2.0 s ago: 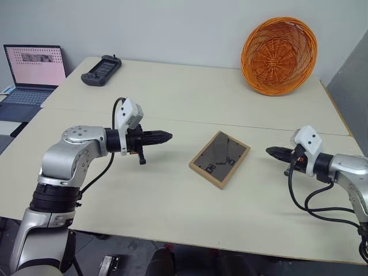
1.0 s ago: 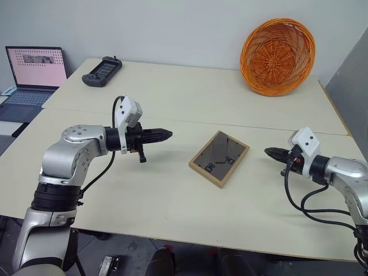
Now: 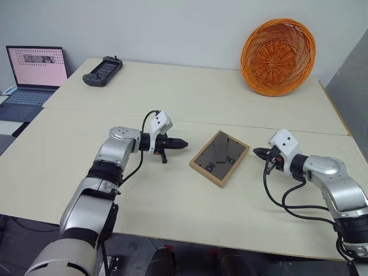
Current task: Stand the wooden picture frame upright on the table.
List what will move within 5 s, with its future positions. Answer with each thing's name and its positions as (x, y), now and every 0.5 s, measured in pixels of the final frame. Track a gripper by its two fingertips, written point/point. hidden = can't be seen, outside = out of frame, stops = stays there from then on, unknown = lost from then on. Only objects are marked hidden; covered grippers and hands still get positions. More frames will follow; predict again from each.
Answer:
left gripper: (189, 144)/(187, 144) (197, 151)/(195, 150) (200, 152)/(199, 151) (200, 150)/(198, 149) (202, 153)/(201, 152) (200, 155)/(198, 154) (197, 160)/(196, 159) (190, 153)/(189, 152) (182, 149)/(181, 150) (181, 155)/(179, 157) (187, 155)/(183, 158)
right gripper: (253, 151)/(254, 150) (244, 156)/(245, 155) (240, 154)/(241, 152) (240, 154)/(241, 152) (241, 153)/(242, 152) (241, 152)/(243, 151) (231, 148)/(232, 147) (237, 151)/(238, 150) (245, 155)/(246, 154) (244, 156)/(246, 155) (244, 157)/(245, 157)

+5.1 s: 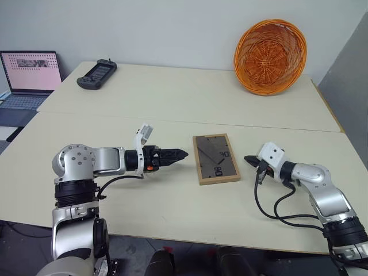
wooden picture frame: (216, 159) (216, 159) (216, 159) (212, 160) (212, 160) (212, 160) (209, 158) (203, 155) (202, 153) (204, 149) (204, 137)
left gripper: (189, 154)/(184, 158) (197, 156)/(187, 164) (199, 154)/(190, 163) (202, 157)/(192, 166) (202, 160)/(193, 168) (203, 161)/(193, 169) (203, 159)/(194, 168) (202, 158)/(193, 166) (201, 159)/(194, 165) (198, 157)/(193, 162) (196, 149)/(191, 153)
right gripper: (244, 158)/(245, 157) (239, 160)/(240, 159) (236, 160)/(237, 159) (238, 160)/(239, 159) (235, 158)/(237, 157) (230, 158)/(231, 157) (229, 162)/(230, 161) (223, 163)/(224, 162) (223, 161)/(225, 160) (228, 160)/(229, 159) (235, 154)/(236, 153)

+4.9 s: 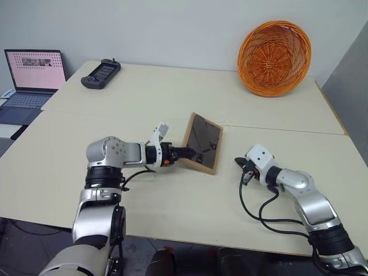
wooden picture frame: (202, 143) (209, 114) (209, 115) (210, 116) (208, 113) (206, 110) (197, 107) (205, 128) (208, 135) (210, 134) (211, 132)
left gripper: (196, 153)/(191, 157) (197, 132)/(192, 135) (195, 133)/(190, 135) (197, 134)/(191, 135) (195, 131)/(190, 133) (194, 128)/(189, 130) (187, 123)/(182, 128) (195, 139)/(190, 144) (199, 144)/(193, 149) (201, 142)/(195, 147) (202, 140)/(197, 145)
right gripper: (234, 159)/(235, 158) (239, 133)/(240, 132) (229, 99)/(236, 87) (215, 112)/(225, 101) (216, 119)/(226, 109) (220, 126)/(227, 116) (252, 121)/(258, 108) (237, 135)/(242, 114) (229, 131)/(234, 108) (229, 131)/(231, 111) (228, 132)/(228, 116)

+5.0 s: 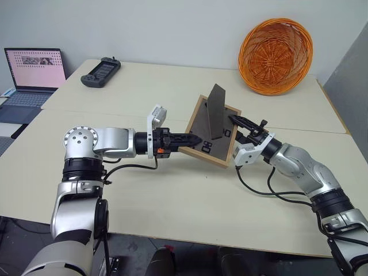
wooden picture frame: (211, 132) (210, 131) (209, 132) (213, 128) (220, 122) (207, 105) (195, 129) (183, 131) (179, 131) (184, 127) (187, 124)
left gripper: (202, 140)/(197, 145) (203, 139)/(196, 146) (204, 137)/(194, 147) (191, 131)/(178, 133) (172, 122)/(162, 109) (183, 147)/(170, 128) (181, 150)/(167, 131) (174, 159)/(161, 141) (170, 157)/(156, 141) (170, 156)/(157, 139) (171, 154)/(158, 137)
right gripper: (228, 132)/(228, 116) (227, 131)/(228, 117) (226, 130)/(227, 118) (229, 130)/(231, 118) (235, 129)/(239, 116) (211, 129)/(218, 119) (200, 152)/(206, 144) (188, 153)/(194, 145) (185, 152)/(191, 144) (188, 151)/(195, 144) (190, 151)/(198, 144)

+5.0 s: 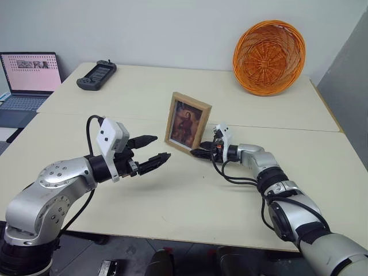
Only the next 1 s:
left gripper: (171, 154)/(158, 137) (170, 152)/(157, 136) (152, 142)/(135, 135)
right gripper: (190, 151)/(198, 144) (195, 153)/(204, 144) (228, 156)/(242, 148)

